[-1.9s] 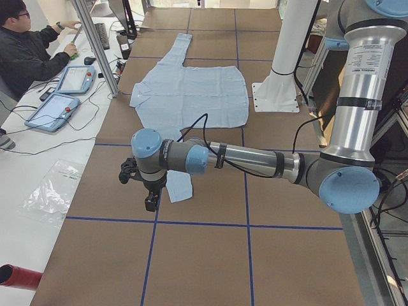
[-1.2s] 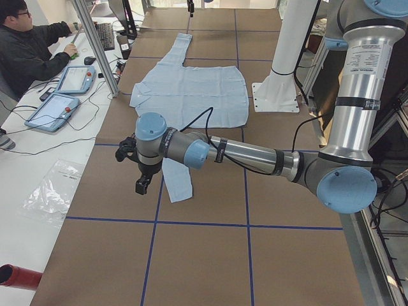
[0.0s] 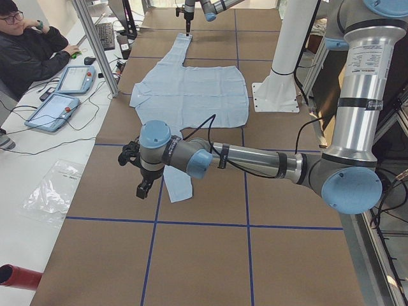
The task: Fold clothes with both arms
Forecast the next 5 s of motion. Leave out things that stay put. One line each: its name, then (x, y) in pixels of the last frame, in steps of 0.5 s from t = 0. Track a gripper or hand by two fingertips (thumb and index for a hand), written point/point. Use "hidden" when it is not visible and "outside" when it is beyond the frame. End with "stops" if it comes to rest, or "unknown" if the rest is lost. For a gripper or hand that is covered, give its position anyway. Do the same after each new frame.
hand on the left: (25, 25)/(22, 21) (25, 31)/(21, 27) (24, 36)/(20, 34) (26, 35)/(22, 33) stops

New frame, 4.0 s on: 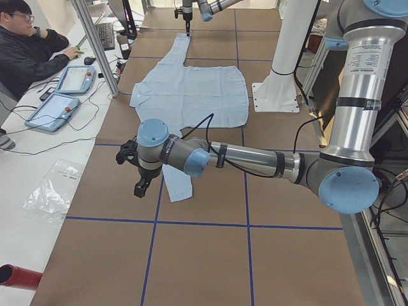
robot's left gripper: (142, 194)/(155, 176) (142, 194)/(154, 175) (142, 194)/(154, 175) (141, 194)/(154, 176) (141, 195)/(154, 176) (142, 196)/(154, 177) (142, 202)/(154, 183) (143, 209)/(154, 189) stops
robot's right gripper: (189, 37)/(189, 34) (189, 37)/(189, 34) (189, 36)/(189, 35) (186, 33)/(186, 33) (178, 26)/(178, 26) (168, 33)/(168, 33) (160, 53)/(160, 53) (157, 71)/(158, 71) (159, 84)/(159, 84) (165, 95)/(165, 95) (168, 101)/(166, 95)

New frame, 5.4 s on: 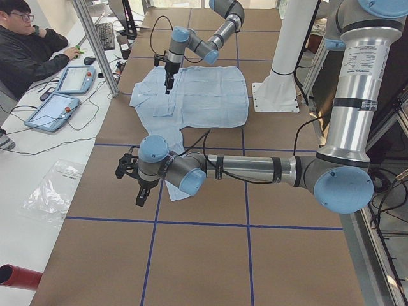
robot's left gripper: (142, 202)/(151, 182) (162, 194)/(163, 174) (176, 194)/(173, 176) (180, 197)/(178, 183) (183, 200)/(182, 188) (186, 201)/(184, 190) (186, 200)/(185, 190) (187, 199)/(186, 190) (187, 198)/(187, 191) (187, 196)/(187, 194) (185, 186)/(185, 186)
robot's right gripper: (167, 94)/(166, 86) (169, 71)/(170, 63) (176, 55)/(176, 48) (178, 52)/(178, 45) stops

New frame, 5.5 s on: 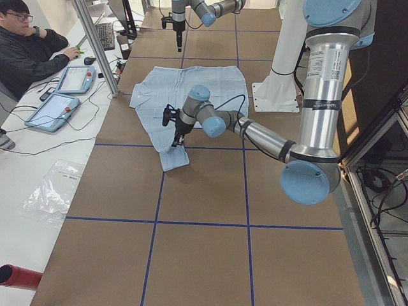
light blue long-sleeved shirt: (187, 105) (188, 102) (189, 99) stops
robot's left gripper: (174, 148)/(174, 148) (162, 103)/(162, 102) (161, 71)/(161, 70) (170, 68)/(170, 68) (174, 73)/(174, 73) (184, 65)/(183, 60) (185, 74)/(183, 60) (187, 87)/(186, 73) (194, 100)/(195, 85) (199, 108)/(200, 94) (200, 108)/(200, 93)
robot's right gripper: (180, 52)/(180, 45) (182, 49)/(182, 42) (183, 48)/(182, 41) (183, 48)/(182, 41) (183, 48)/(182, 41) (183, 47)/(183, 39) (188, 43)/(187, 36) (194, 47)/(194, 40) (207, 58)/(206, 51) (221, 64)/(220, 57) (232, 68)/(231, 61)

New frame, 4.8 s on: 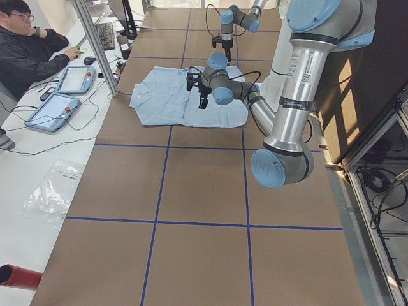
robot's left gripper: (200, 108)/(200, 93) (200, 108)/(200, 93) (200, 108)/(200, 93) (200, 108)/(200, 93) (200, 108)/(200, 93) (200, 108)/(200, 93) (200, 108)/(200, 94) (200, 108)/(200, 94) (200, 108)/(200, 94) (200, 110)/(200, 95) (211, 119)/(209, 105)
robot's right gripper: (229, 66)/(228, 59) (235, 69)/(234, 62) (236, 71)/(235, 65) (236, 70)/(236, 66) (236, 70)/(236, 66) (235, 70)/(235, 65) (234, 69)/(233, 65) (234, 69)/(234, 66) (234, 68)/(234, 67) stops

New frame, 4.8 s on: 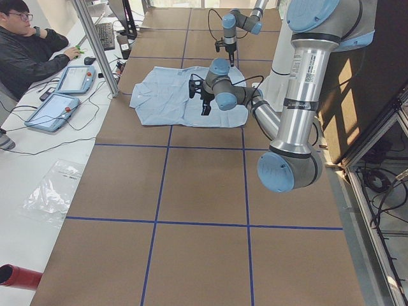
robot's left gripper: (203, 115)/(202, 101) (229, 124)/(225, 110) (241, 128)/(236, 117) (240, 127)/(236, 117) (240, 128)/(236, 119) (240, 129)/(236, 122) (240, 129)/(237, 123) (239, 128)/(237, 124) (238, 125)/(238, 125) (237, 118)/(237, 118) (232, 119)/(232, 119)
robot's right gripper: (233, 67)/(233, 67) (230, 65)/(230, 65) (229, 65)/(229, 65) (228, 65)/(228, 65) (228, 65)/(228, 65) (227, 64)/(227, 64) (227, 64)/(227, 64) (227, 64)/(227, 64) (227, 64)/(227, 64) (224, 62)/(224, 62) (221, 60)/(221, 60)

